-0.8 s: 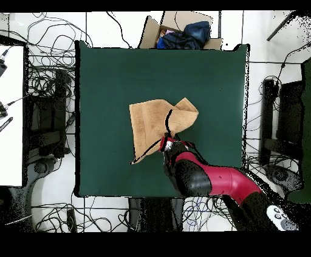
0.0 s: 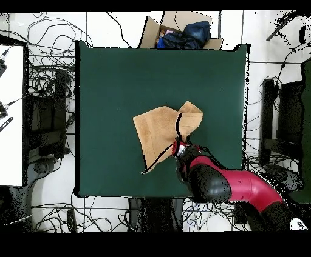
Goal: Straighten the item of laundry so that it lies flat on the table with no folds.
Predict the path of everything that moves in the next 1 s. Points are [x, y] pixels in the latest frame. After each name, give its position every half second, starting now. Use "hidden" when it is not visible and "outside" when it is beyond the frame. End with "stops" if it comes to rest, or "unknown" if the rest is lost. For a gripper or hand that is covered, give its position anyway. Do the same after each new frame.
tan towel: [166, 131] [170, 135] [171, 136]

